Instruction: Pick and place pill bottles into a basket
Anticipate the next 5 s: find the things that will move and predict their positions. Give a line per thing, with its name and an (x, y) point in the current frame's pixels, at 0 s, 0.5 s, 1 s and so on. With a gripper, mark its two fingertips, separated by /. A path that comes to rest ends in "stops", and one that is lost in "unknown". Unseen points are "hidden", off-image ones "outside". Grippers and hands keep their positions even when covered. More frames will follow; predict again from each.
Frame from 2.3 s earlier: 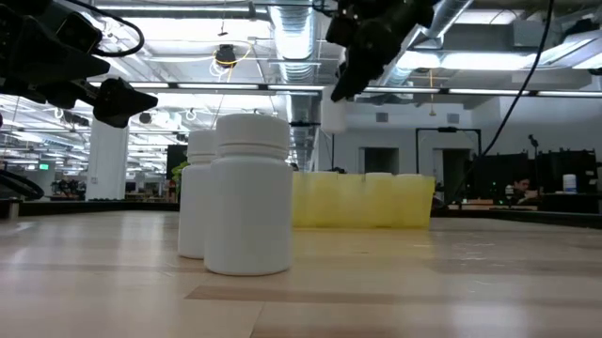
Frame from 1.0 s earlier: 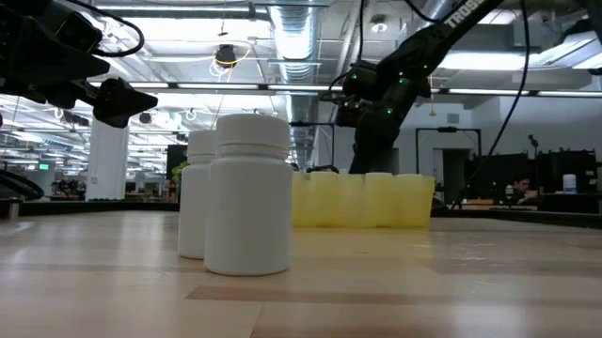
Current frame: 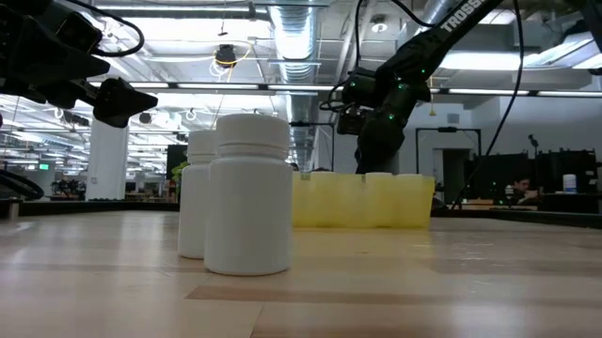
robot's right gripper: (354, 186)/(352, 189) (349, 184)/(347, 187) (332, 149)/(331, 152) (323, 62)/(323, 73) (346, 41)/(338, 57) (392, 37)/(380, 65) (445, 50)/(436, 78) (531, 13)/(493, 49) (493, 34)/(465, 59) (454, 91)/(443, 101) (462, 48)/(454, 59)

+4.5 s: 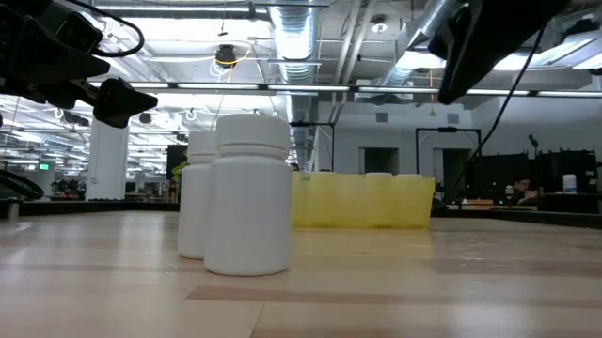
robot's right gripper: (454, 91)/(443, 101) (462, 48)/(454, 59) (528, 79)/(515, 86) (554, 77)/(553, 78) outside (548, 70)/(548, 70) (519, 88)/(519, 88) (514, 90)/(514, 90) stops

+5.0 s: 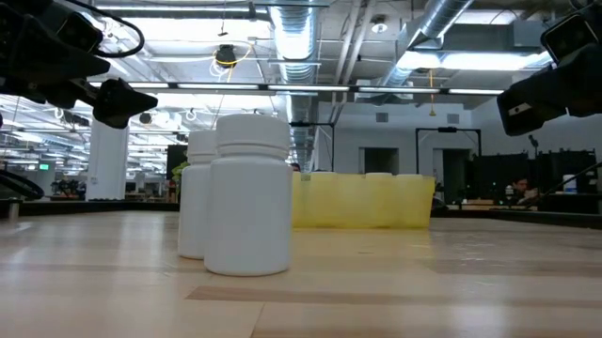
robot's left gripper: (155, 100)/(109, 69) (150, 94)/(95, 55) (150, 49)/outside outside outside (192, 18)/outside (212, 62)/(196, 30) (219, 75)/(207, 49) (213, 116)/(183, 93) (227, 140)/(197, 123) (231, 155)/(203, 145)

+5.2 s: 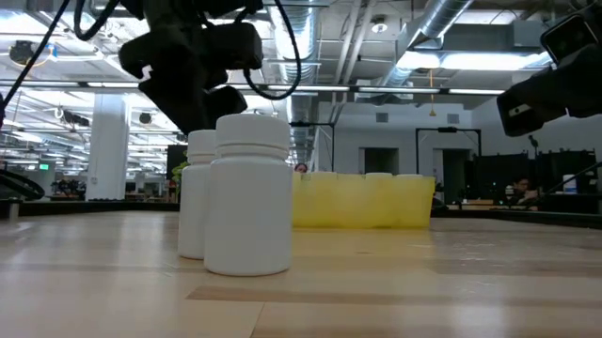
robot's left gripper: (235, 159)/(208, 150) (239, 170)/(213, 163) (239, 169)/(212, 163) (232, 178)/(207, 171) (236, 176)/(209, 168) (236, 175)/(209, 167) (236, 175)/(213, 168) (232, 181)/(211, 176) stops

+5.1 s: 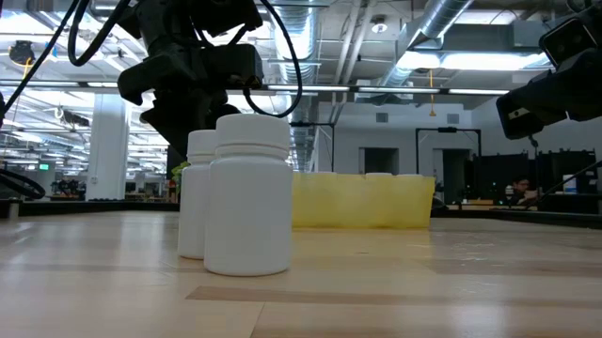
white pill bottle: hidden hidden hidden hidden hidden hidden (258, 120) (277, 123) (287, 148) (290, 172) hidden
robot's left gripper: (234, 180)/(212, 177) (232, 180)/(216, 178) (230, 180)/(218, 178) (230, 179)/(219, 178) (234, 162)/(223, 160) (237, 133)/(226, 131) (268, 102)/(262, 101) (281, 106)/(278, 104) (293, 140)/(291, 139) (290, 172)/(289, 172) (289, 178)/(288, 179)

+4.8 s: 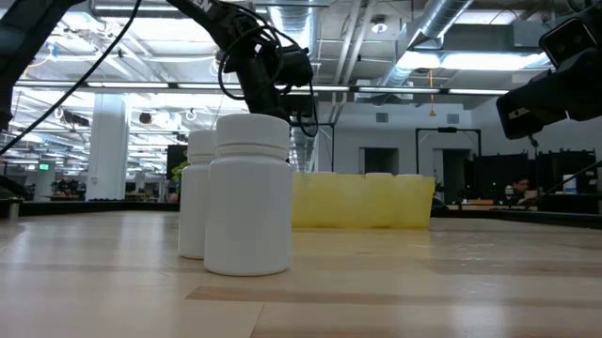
robot's left gripper: (289, 172)/(288, 173) (290, 180)/(289, 180) (292, 188)/(291, 189) (292, 189)/(291, 189) (290, 191)/(288, 191) (289, 192)/(286, 193) (295, 189)/(291, 190) (309, 176)/(302, 178) (308, 130)/(298, 128) (266, 141)/(261, 128) (247, 125)/(245, 107)

